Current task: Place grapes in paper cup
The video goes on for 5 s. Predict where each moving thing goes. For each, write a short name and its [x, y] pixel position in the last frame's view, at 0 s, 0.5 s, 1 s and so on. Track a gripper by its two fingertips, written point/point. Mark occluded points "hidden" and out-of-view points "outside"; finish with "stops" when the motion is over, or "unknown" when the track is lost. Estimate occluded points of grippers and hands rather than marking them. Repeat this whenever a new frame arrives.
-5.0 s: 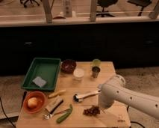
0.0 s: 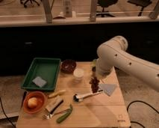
bunch of purple grapes: [95, 84] [93, 83] [92, 82] [90, 80] [89, 79] [87, 78] [86, 76] [84, 75] [83, 73] [81, 72] [80, 71]
robot's right gripper: [98, 80]/[97, 79] [95, 75]/[94, 73] [91, 70]/[91, 69] [86, 67]/[86, 66] [84, 66]/[84, 65] [82, 66]/[82, 65] [81, 65]/[80, 65] [80, 66]/[80, 65] [80, 66]/[80, 65] stops

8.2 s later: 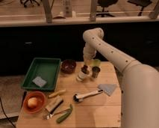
bunch of purple grapes: [85, 70] [84, 71] [81, 71] [81, 72] [81, 72] stops
robot's right gripper: [86, 67]/[85, 66] [85, 67]/[84, 66] [83, 67]/[83, 66] [84, 70]/[80, 65] [86, 72]/[76, 62] [86, 73]/[77, 62] stops

